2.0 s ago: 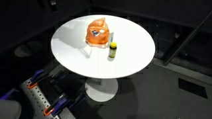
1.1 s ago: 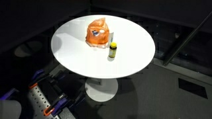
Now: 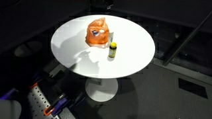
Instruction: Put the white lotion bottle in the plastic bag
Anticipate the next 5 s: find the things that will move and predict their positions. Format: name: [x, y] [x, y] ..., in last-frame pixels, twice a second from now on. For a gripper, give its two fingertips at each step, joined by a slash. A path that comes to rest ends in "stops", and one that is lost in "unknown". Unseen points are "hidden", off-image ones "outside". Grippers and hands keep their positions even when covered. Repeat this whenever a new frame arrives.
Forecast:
white lotion bottle: [110, 39] [110, 39] [110, 39] [110, 39] [110, 39] [110, 39] [111, 38] [113, 37] [114, 30] [111, 25] [106, 21]
gripper: [107, 14]/[99, 8] [111, 15]/[103, 9] [112, 15]/[104, 9] [116, 20]/[110, 14] [115, 29]/[110, 24] [115, 34]/[110, 29] [114, 37]/[111, 33] [114, 35]/[113, 34] [117, 28]/[115, 26] [113, 17]/[111, 15] [108, 14]/[106, 13]

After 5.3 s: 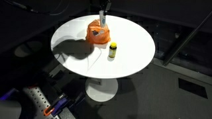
white lotion bottle: [103, 19] [101, 25] [100, 26] [102, 28] [107, 32] [111, 35] stops
gripper: [105, 16]/[103, 15] [102, 22]/[100, 21] [102, 24]/[100, 23] [102, 24]/[100, 23] [105, 25]/[100, 21] [109, 22]/[104, 19] [118, 24]/[114, 19] [117, 30]/[116, 24] [116, 36]/[115, 30] [115, 38]/[114, 32] [115, 39]/[114, 33]

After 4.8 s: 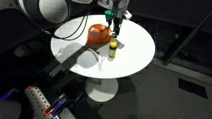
white lotion bottle: [111, 35] [111, 35] [111, 36] [111, 36] [111, 36] [111, 36] [111, 36] [112, 35] [112, 34] [114, 30] [115, 26]
gripper: [115, 38]/[114, 33] [114, 39]/[114, 35] [115, 35]/[115, 34] [116, 34]/[116, 33] [117, 35]/[116, 31] [115, 37]/[114, 31] [114, 39]/[113, 33] [114, 40]/[113, 37] [115, 37]/[115, 34] [119, 31]/[117, 28] [119, 28]/[117, 25]

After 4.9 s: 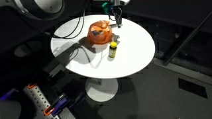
white lotion bottle: [115, 26] [113, 25] [113, 23] [108, 24] [103, 26] [98, 29] [99, 31] [100, 33] stops
gripper: [119, 28]/[117, 26] [117, 27]/[115, 24] [117, 25]/[115, 23] [114, 26]/[112, 24] [105, 29]/[103, 27] [103, 31]/[101, 29] [105, 31]/[101, 27] [109, 25]/[105, 22] [109, 16]/[103, 13] [100, 12]/[93, 7] [99, 12]/[91, 8]

